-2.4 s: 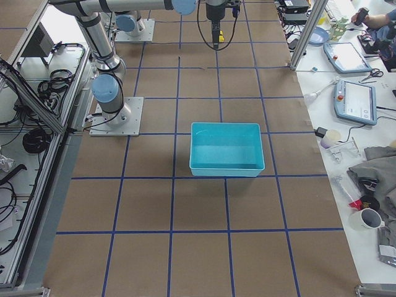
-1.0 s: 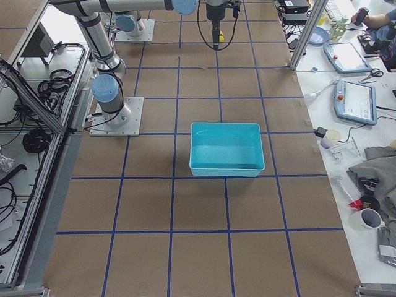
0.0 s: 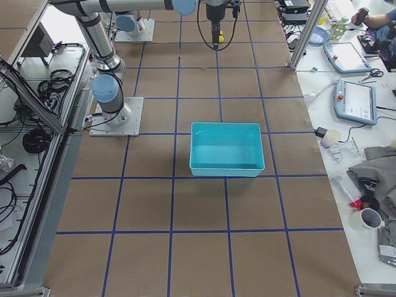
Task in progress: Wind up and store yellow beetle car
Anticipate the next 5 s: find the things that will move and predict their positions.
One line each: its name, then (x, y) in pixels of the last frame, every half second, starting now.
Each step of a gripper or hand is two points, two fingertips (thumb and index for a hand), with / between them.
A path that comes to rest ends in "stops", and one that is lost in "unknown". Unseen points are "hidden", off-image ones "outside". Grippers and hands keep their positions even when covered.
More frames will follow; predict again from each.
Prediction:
robot's left gripper: outside outside outside outside outside outside outside outside outside (213, 1)/(206, 7) (222, 15)/(211, 19)

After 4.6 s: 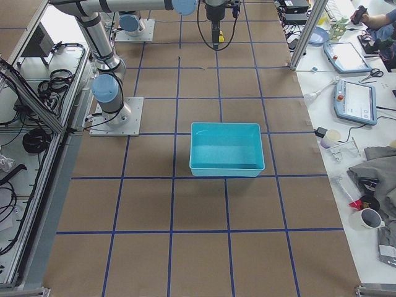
robot's left gripper: (214, 3)/(207, 9) (223, 17)/(211, 20) (228, 26)/(216, 26) (228, 30)/(217, 30) (227, 32)/(215, 31) (226, 33)/(214, 32) (225, 34)/(214, 34) (223, 34)/(214, 34) (222, 34)/(216, 34) (222, 31)/(216, 31) (221, 27)/(216, 27)

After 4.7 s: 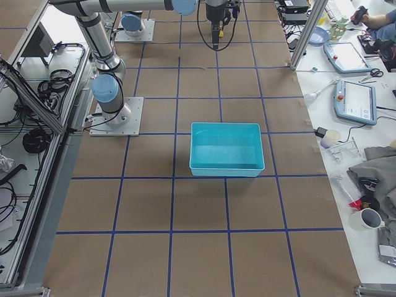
yellow beetle toy car: (220, 32) (219, 30) (219, 28) (219, 27) (219, 26) (218, 25) (219, 43) (219, 61) (219, 69) (219, 77) (220, 85)
robot's left gripper: (222, 29)/(216, 29) (221, 26)/(216, 26) (221, 26)/(215, 26) (221, 25)/(215, 25) (220, 22)/(215, 22) (223, 20)/(212, 20) (224, 19)/(212, 19) (229, 15)/(216, 16) (230, 4)/(220, 9) outside/(220, 0) outside
robot's right gripper: (216, 36)/(216, 49) (216, 36)/(216, 49) (216, 36)/(216, 49) (216, 36)/(216, 49) (216, 36)/(216, 49) (216, 36)/(216, 49) (216, 36)/(216, 49) (216, 36)/(216, 49) (216, 36)/(216, 49) (215, 38)/(215, 51) (213, 45)/(216, 57)

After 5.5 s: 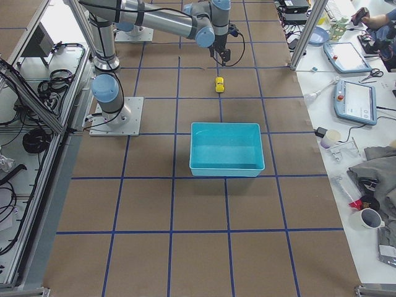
yellow beetle toy car: (220, 85) (220, 85) (220, 85) (220, 85) (220, 85) (223, 83) (232, 79) (236, 88) (235, 114) (233, 136) (228, 142)
human hand: (361, 14)/(353, 18) (358, 12)/(352, 15) (358, 10)/(352, 13) (359, 9)/(353, 12) stops
robot's right gripper: (212, 57)/(223, 65) (215, 68)/(228, 72) (215, 75)/(229, 76) (213, 80)/(227, 80) (214, 81)/(225, 82) (218, 81)/(225, 81) (227, 76)/(235, 76) (235, 83)/(244, 84) (234, 112)/(244, 113) (228, 134)/(237, 135) (221, 144)/(229, 145)

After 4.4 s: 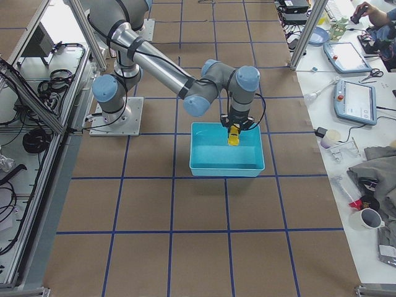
yellow beetle toy car: (233, 135) (229, 141) (224, 147) (222, 150) stops
human hand: (362, 7)/(355, 11) (361, 7)/(354, 10) (361, 7)/(354, 10) (361, 7)/(354, 9) (363, 7)/(355, 9) (364, 8)/(357, 8) (364, 8)/(357, 9) (364, 8)/(357, 9) (364, 9)/(357, 9) (361, 13)/(353, 10) (357, 18)/(348, 12)
robot's right gripper: (228, 132)/(238, 133) (222, 143)/(230, 144) (217, 145)/(226, 146) (217, 146)/(226, 147) (217, 144)/(232, 145) (219, 123)/(240, 124) (215, 93)/(237, 95) (216, 66)/(237, 70) (215, 43)/(232, 51) (214, 34)/(224, 45) (219, 33)/(224, 44)

